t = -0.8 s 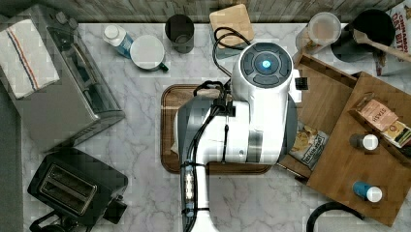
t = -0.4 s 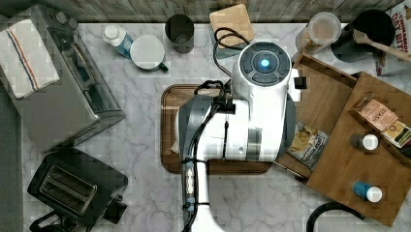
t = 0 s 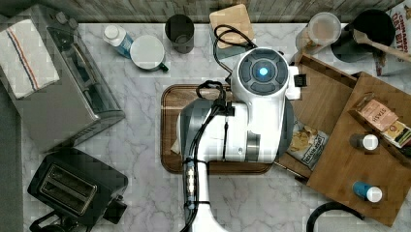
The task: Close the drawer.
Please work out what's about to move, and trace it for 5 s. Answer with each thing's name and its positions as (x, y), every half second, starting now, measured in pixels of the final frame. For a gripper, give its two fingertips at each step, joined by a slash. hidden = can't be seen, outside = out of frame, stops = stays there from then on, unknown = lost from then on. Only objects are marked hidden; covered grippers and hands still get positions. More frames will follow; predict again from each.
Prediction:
wooden drawer: (308, 118) (308, 118) (308, 118) (308, 118) (310, 119) (314, 120) (317, 122) (326, 126) (353, 139) (361, 143) (363, 144)
robot gripper: (257, 101)/(250, 101) (250, 100)/(244, 100) (245, 101)/(239, 102) (246, 103)/(241, 104) (254, 104)/(248, 105) (264, 106)/(258, 106) (273, 107)/(268, 106) (287, 109)/(282, 108) (317, 119)/(311, 116) (329, 122)/(324, 119) (331, 122)/(326, 120)

